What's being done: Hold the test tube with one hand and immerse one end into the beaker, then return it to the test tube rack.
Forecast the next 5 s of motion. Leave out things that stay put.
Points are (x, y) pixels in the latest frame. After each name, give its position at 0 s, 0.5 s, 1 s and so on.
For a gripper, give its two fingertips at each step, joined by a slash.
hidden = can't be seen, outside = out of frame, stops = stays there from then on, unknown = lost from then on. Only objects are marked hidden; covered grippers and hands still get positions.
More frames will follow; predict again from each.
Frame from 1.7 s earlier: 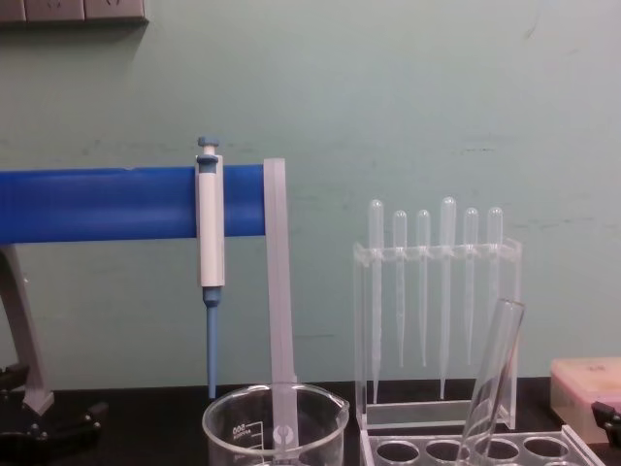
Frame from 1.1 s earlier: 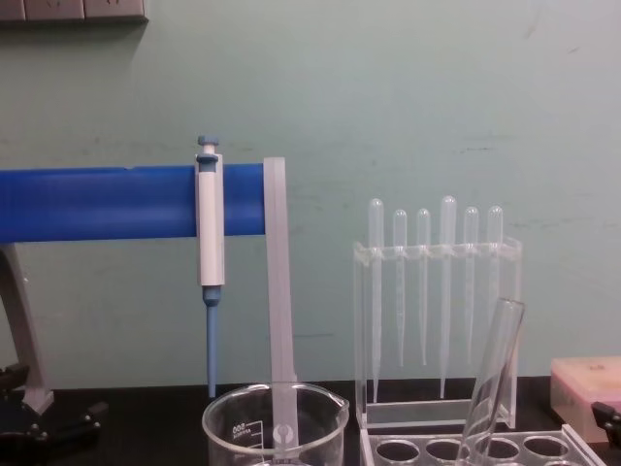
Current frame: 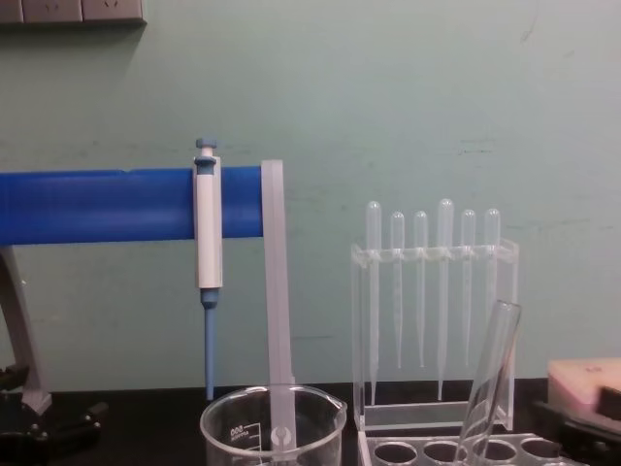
glass test tube: (481, 420) (481, 420) (480, 420) (483, 396) (468, 329) (452, 296) (448, 297) (449, 297) (449, 296) (443, 279) (364, 247)
robot's right gripper: (541, 420)/(604, 400) (441, 371)/(501, 365) (446, 357)/(481, 356) (473, 331)/(489, 330) (444, 258)/(460, 254) (419, 221)/(434, 216) (420, 221)/(435, 216) (420, 220)/(435, 215) (420, 220)/(435, 215) (416, 207)/(431, 202) (332, 164)/(348, 160)

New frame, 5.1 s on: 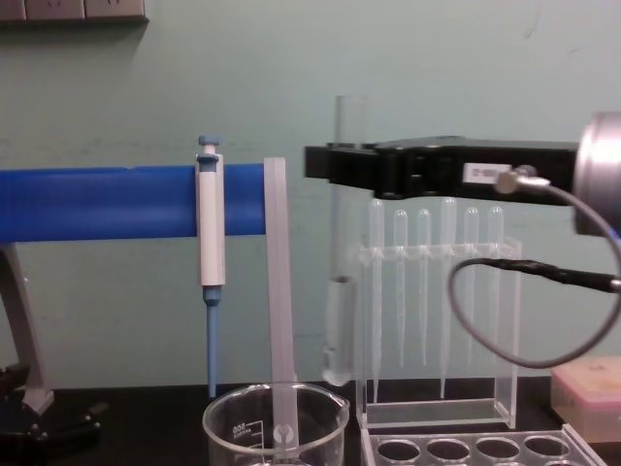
glass test tube: (344, 241) (313, 290) (282, 339) (279, 378) (280, 393) stops
robot's right gripper: (312, 164)/(328, 160) (253, 205)/(270, 199) (251, 264)/(267, 257) (244, 315)/(261, 305) (245, 334)/(261, 324) stops

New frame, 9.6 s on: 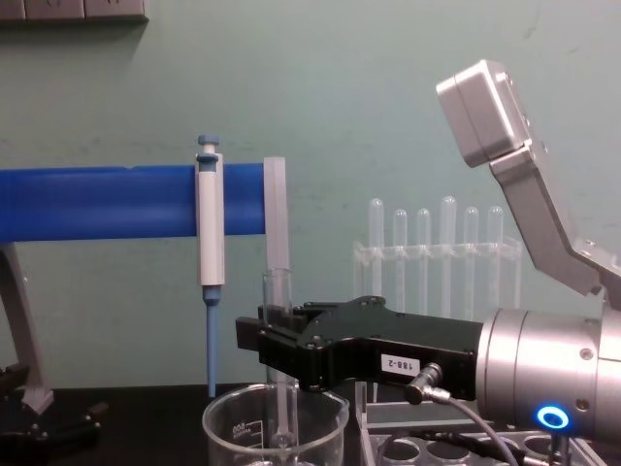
glass test tube: (281, 393) (281, 393) (281, 393) (280, 368) (278, 327) (278, 270) (349, 206) (447, 240) (461, 281) (460, 317) (461, 339)
robot's right gripper: (247, 332)/(263, 322) (247, 332)/(263, 322) (247, 332)/(263, 322) (247, 332)/(263, 322) (247, 324)/(264, 313) (240, 195)/(256, 188) (317, 132)/(333, 127) (416, 164)/(430, 158) (428, 207)/(443, 200) (426, 239)/(442, 232) (430, 264)/(445, 256)

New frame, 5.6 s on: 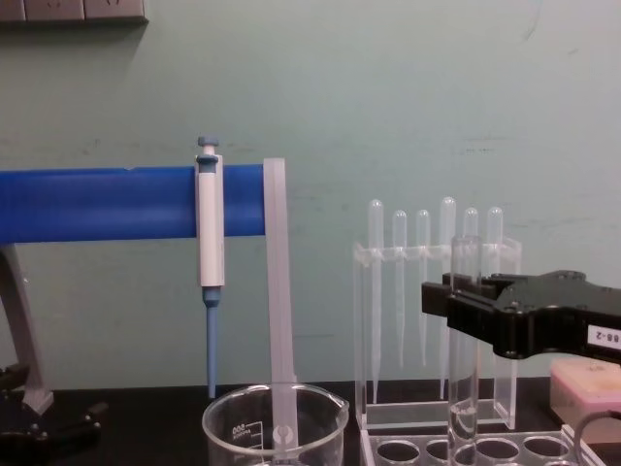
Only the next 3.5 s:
glass test tube: (464, 372) (464, 392) (463, 415) (439, 422) (432, 424) stops
robot's right gripper: (432, 298)/(447, 290) (432, 320)/(447, 312) (430, 351)/(445, 340) (408, 366)/(445, 336) (465, 314)/(532, 267) (604, 309)/outside (597, 381)/outside (592, 380)/outside

